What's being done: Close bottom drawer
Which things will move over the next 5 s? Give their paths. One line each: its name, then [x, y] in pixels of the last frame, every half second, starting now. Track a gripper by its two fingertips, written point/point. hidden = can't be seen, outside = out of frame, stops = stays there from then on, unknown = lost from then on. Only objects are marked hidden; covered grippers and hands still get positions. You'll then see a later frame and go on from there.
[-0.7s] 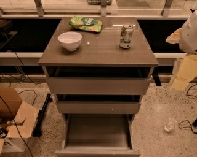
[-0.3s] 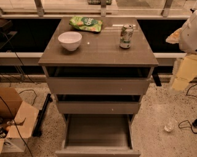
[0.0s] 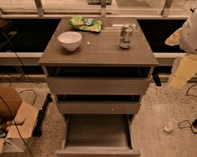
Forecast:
robot gripper with yellow fingers: [166, 43]/[169, 91] [156, 74]/[159, 91] [149, 91]/[152, 97] [144, 101]/[146, 104] [138, 111]/[140, 114] [132, 120]/[134, 123] [128, 129]/[129, 132] [127, 132]/[129, 135] [127, 135]/[128, 137] [125, 138]/[126, 140] [123, 142]/[125, 144]

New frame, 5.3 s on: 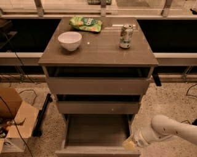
grey-brown drawer: [98, 136] [98, 136] [98, 136] [98, 136] [98, 136] [98, 135] [98, 133] [98, 127] [98, 125] [98, 124] [98, 121]
robot gripper with yellow fingers: [123, 144]/[124, 147] [123, 146]/[124, 148] [123, 148]/[124, 150] [123, 150]/[124, 152] [123, 154]/[124, 155] [123, 156]/[124, 156] [121, 156]/[122, 156] [120, 152]/[121, 154] [118, 148]/[119, 151] [114, 140]/[115, 142] [113, 135]/[114, 137]

